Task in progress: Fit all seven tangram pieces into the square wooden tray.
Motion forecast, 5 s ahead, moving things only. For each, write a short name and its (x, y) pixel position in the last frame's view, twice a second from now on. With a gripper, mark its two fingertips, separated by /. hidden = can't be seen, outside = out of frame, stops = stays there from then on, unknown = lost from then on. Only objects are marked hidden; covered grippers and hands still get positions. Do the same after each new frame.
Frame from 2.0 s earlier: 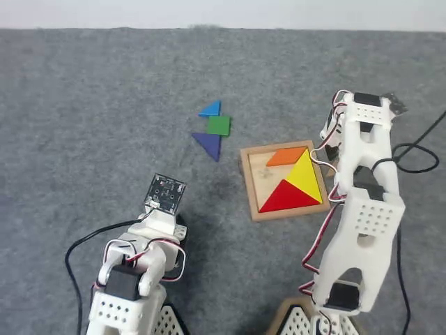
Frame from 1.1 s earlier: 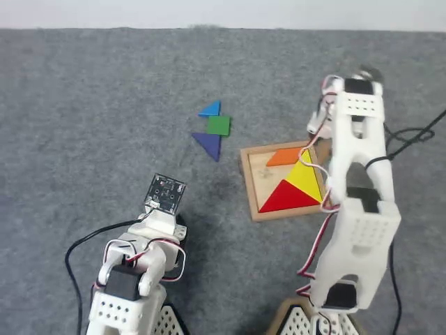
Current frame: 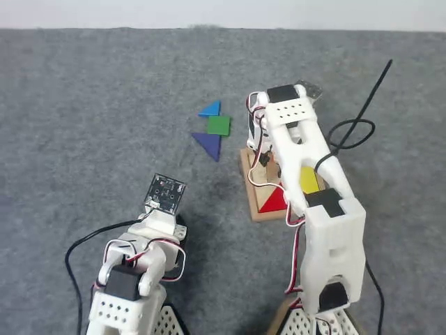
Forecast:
right gripper: (265, 165)/(281, 168) (264, 164)/(282, 166) (262, 141)/(275, 139) (275, 170)/(285, 167) (271, 179)/(279, 176) (262, 180)/(270, 177) (261, 185)/(269, 182) (266, 187)/(273, 184) (282, 177)/(290, 174) (285, 171)/(292, 169) (285, 174)/(293, 172)

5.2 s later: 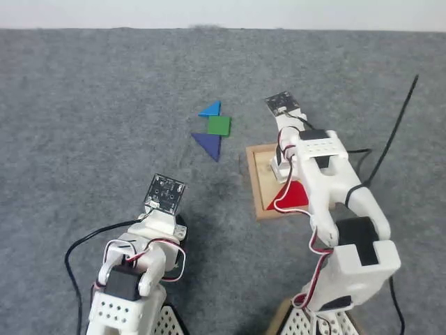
green square: (219, 126) (219, 126) (219, 126) (219, 126) (219, 126) (219, 126) (219, 126) (219, 127) (218, 128) (215, 135) (211, 144)
dark blue triangle: (210, 144) (210, 144) (210, 144) (210, 144) (210, 144) (210, 144) (210, 144) (210, 144) (210, 144) (209, 153) (208, 164)
left gripper: (166, 241)/(176, 244) (166, 241)/(176, 244) (150, 241)/(157, 246) (117, 209)/(126, 212) (169, 121)/(184, 125) (207, 116)/(234, 123) (206, 119)/(231, 126) (205, 122)/(227, 128) (206, 124)/(229, 131) (204, 132)/(226, 138) (200, 140)/(223, 147)
right gripper: (288, 174)/(295, 172) (302, 165)/(310, 165) (333, 201)/(341, 202) (345, 233)/(353, 233) (345, 242)/(353, 243) stops

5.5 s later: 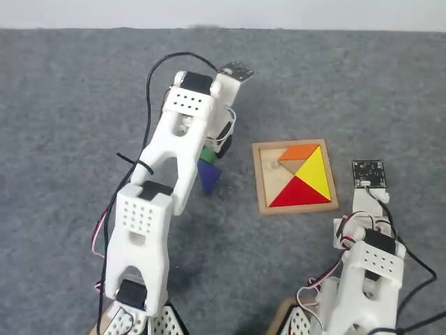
green square: (207, 153) (206, 154) (202, 156) hidden hidden (278, 179) stops
left gripper: (197, 148)/(220, 156) (197, 150)/(221, 161) (204, 150)/(224, 161) (239, 149)/(258, 160) (269, 163)/(286, 177) (270, 174)/(287, 190) (270, 173)/(289, 191) (256, 155)/(278, 172) (220, 112)/(244, 120) (199, 97)/(222, 100) (200, 122)/(226, 132)

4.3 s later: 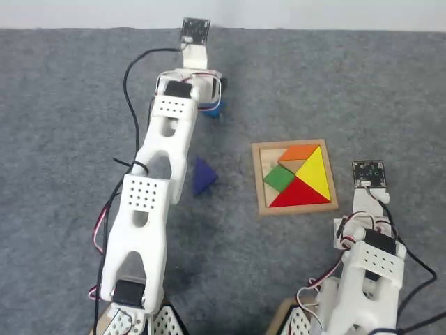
small light blue triangle: (213, 109) hidden hidden hidden (210, 131) (210, 131) (214, 130) (214, 131) (213, 133) hidden (208, 137)
left gripper: (199, 87)/(224, 89) (199, 110)/(224, 117) (202, 142)/(230, 154) (202, 135)/(230, 146) (201, 128)/(231, 137) (203, 129)/(223, 137) (215, 114)/(230, 120) (213, 121)/(228, 128) (207, 140)/(222, 148) (204, 146)/(219, 153) (204, 126)/(221, 133)

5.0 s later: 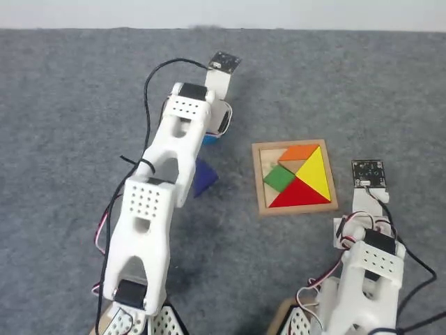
dark blue triangle: (203, 177) (203, 186) (201, 190) (200, 192) stops
small light blue triangle: (208, 137) (201, 158) (199, 169) (197, 174) (196, 175) (205, 141) (213, 115) hidden hidden hidden hidden
left gripper: (204, 126)/(221, 133) (195, 151)/(211, 158) (185, 157)/(200, 165) (186, 168)/(203, 180) (187, 170)/(202, 181) (194, 138)/(208, 144) (200, 113)/(217, 116) (201, 117)/(224, 123) (201, 126)/(223, 134) (201, 127)/(220, 135) (201, 127)/(217, 136)

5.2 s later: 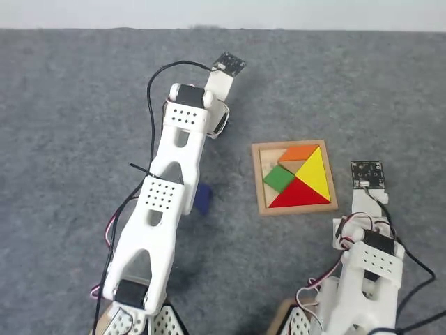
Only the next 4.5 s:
small light blue triangle: hidden hidden (184, 161) hidden (180, 144) (180, 144) (180, 144) (180, 144) (180, 146) (182, 148)
left gripper: (201, 128)/(215, 136) (196, 157)/(209, 165) (202, 170)/(213, 177) (243, 170)/(251, 176) (264, 177)/(271, 183) (269, 179)/(275, 186) (268, 168)/(276, 175) (190, 141)/(209, 145) (169, 143)/(194, 145) (170, 149)/(197, 151)

